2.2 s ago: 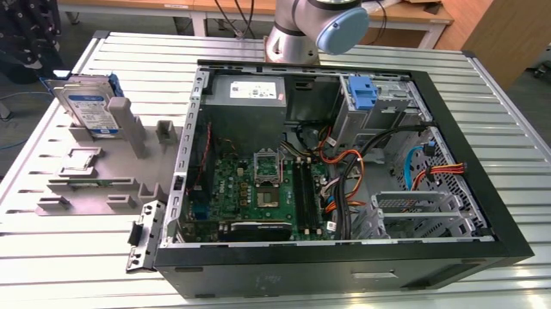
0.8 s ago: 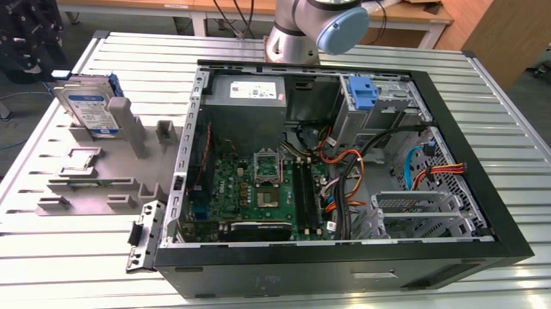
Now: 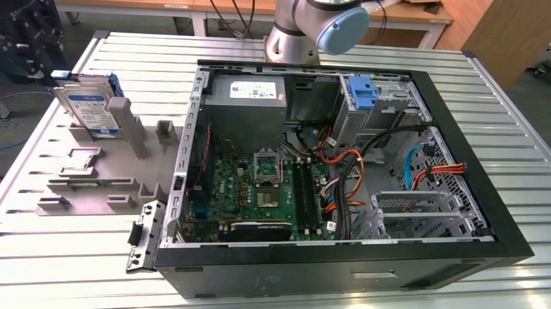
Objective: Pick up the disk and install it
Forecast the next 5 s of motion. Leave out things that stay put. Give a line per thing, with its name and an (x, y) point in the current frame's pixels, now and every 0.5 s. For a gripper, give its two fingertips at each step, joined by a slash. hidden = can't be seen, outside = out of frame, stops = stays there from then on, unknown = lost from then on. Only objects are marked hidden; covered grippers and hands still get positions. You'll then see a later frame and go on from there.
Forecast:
gripper: (62, 72)/(50, 91) (63, 73)/(51, 92) (63, 72)/(51, 91) (62, 73)/(51, 92) (64, 75)/(52, 93) (66, 77)/(54, 95) (68, 79)/(57, 98) (69, 82)/(59, 100) (70, 83)/(60, 102) stops

